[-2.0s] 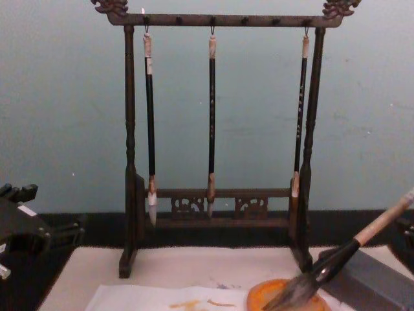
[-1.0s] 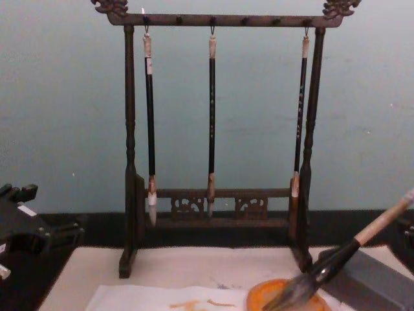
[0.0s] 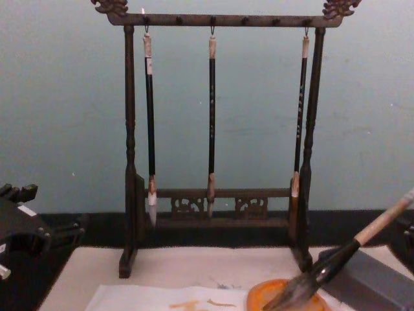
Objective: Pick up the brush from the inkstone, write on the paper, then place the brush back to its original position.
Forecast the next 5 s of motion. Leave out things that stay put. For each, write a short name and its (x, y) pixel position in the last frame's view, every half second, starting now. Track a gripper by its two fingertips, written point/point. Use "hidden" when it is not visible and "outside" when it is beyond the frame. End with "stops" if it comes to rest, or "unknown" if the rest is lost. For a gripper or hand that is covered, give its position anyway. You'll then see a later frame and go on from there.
robot's right gripper: (401, 220)/outside (401, 220)/outside (401, 220)/outside (401, 216)/outside (402, 215)/outside (392, 212)/outside (380, 201)/outside (367, 197)/(401, 230) (356, 197)/(388, 229) (352, 196)/(385, 229) (355, 199)/(382, 226)

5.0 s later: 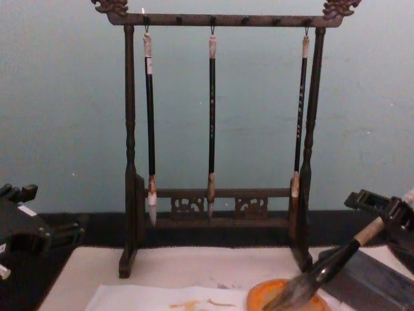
large calligraphy brush with wooden handle: (349, 248) (347, 243) (347, 242) (346, 238) (337, 218) (313, 199) (288, 179) (257, 179) (243, 195) (238, 202) (238, 205)
robot's right gripper: (355, 199)/(382, 226) (363, 207)/(375, 219) (367, 210)/(373, 217) (367, 211)/(373, 217) (356, 180)/(362, 185) (331, 141)/(339, 143) (288, 135)/(296, 132) (253, 143)/(262, 139) (238, 159)/(246, 154) (234, 165)/(242, 160) (234, 164)/(243, 160)

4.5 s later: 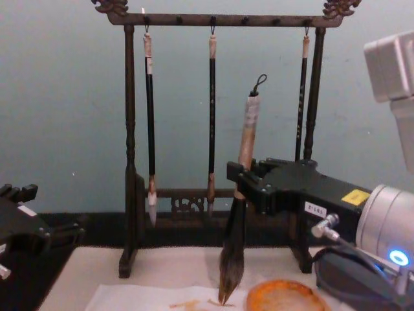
large calligraphy brush with wooden handle: (238, 202) (238, 205) (239, 208) (239, 211) (238, 217) (245, 204) (278, 181) (328, 178) (348, 199) (348, 216) (348, 226)
robot's right gripper: (234, 165)/(242, 160) (234, 164)/(243, 160) (234, 169)/(242, 164) (232, 174)/(240, 169) (231, 180)/(239, 174) (229, 178)/(238, 172) (268, 134)/(277, 130) (342, 135)/(350, 136) (366, 166)/(372, 170) (366, 182)/(371, 188) (368, 194)/(373, 200)

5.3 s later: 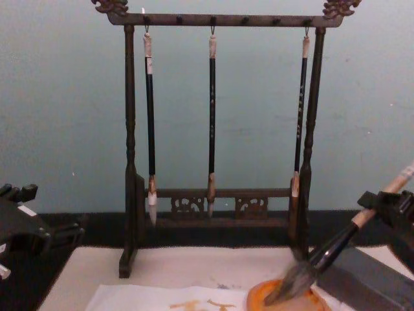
large calligraphy brush with wooden handle: (349, 229) (349, 236) (349, 238) (349, 240) (350, 244) stops
robot's right gripper: (369, 199)/(373, 205) (371, 205)/(375, 211) (370, 206)/(374, 212) (366, 202)/(375, 215) (360, 194)/(380, 223) (361, 193)/(385, 226) (389, 205)/outside (380, 211)/outside (351, 236)/(408, 218) (349, 250)/(405, 229) (350, 251)/(406, 230)

